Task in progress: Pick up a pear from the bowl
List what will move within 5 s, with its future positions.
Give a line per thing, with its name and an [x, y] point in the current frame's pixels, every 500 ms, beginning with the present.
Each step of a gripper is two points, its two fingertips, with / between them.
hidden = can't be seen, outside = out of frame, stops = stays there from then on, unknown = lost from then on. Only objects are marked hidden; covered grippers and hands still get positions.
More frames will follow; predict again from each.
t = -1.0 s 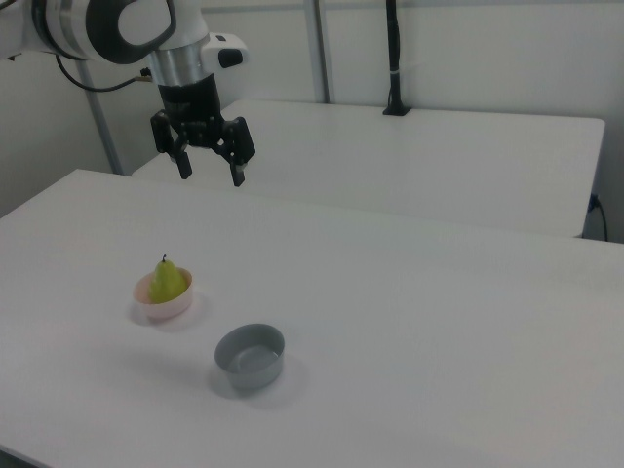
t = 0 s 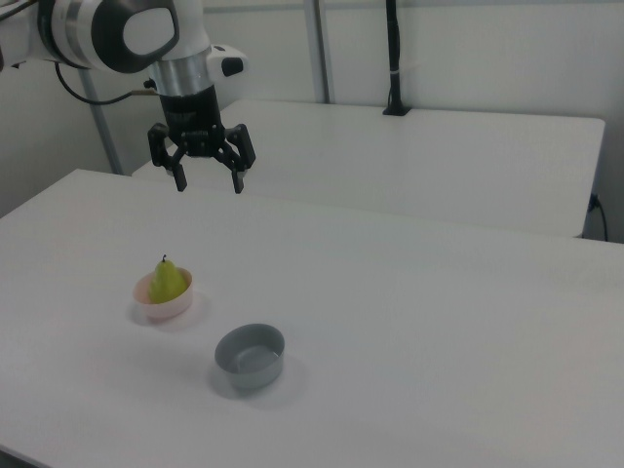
green pear: [168, 283] [168, 283] [168, 283] [166, 283] [165, 283] [165, 277] [165, 263] [165, 249] [179, 227] [195, 203] [232, 206]
gripper: [238, 190]/[186, 189] [197, 207]/[146, 208] [175, 233]/[132, 229] [174, 263]/[135, 257] [177, 275]/[142, 270] [174, 284]/[150, 280] [176, 283]/[152, 280] [177, 254]/[152, 251] [177, 210]/[151, 205] [187, 184]/[160, 179] [250, 198]/[218, 195]

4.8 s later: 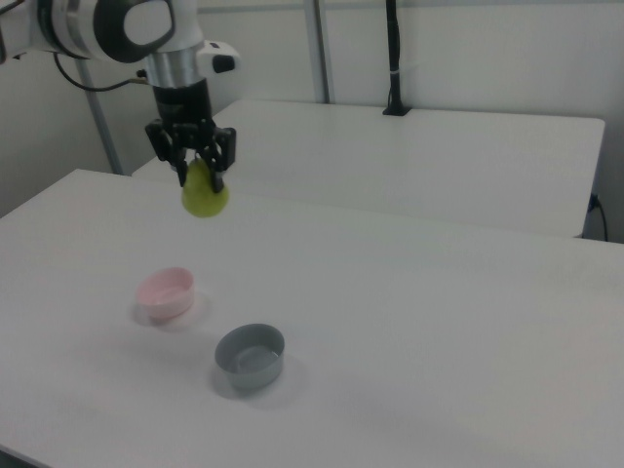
green pear: [205, 189] [266, 228] [328, 267] [357, 295] [366, 315] [370, 325] stops
gripper: [221, 189]/[191, 185] [287, 212]/[256, 209] [349, 265]/[318, 261] [386, 307]/[356, 303] [386, 321]/[355, 317] [395, 315]/[346, 308] [378, 268]/[330, 259] [304, 222]/[258, 208] [235, 187]/[193, 173] [244, 176]/[199, 166] unknown

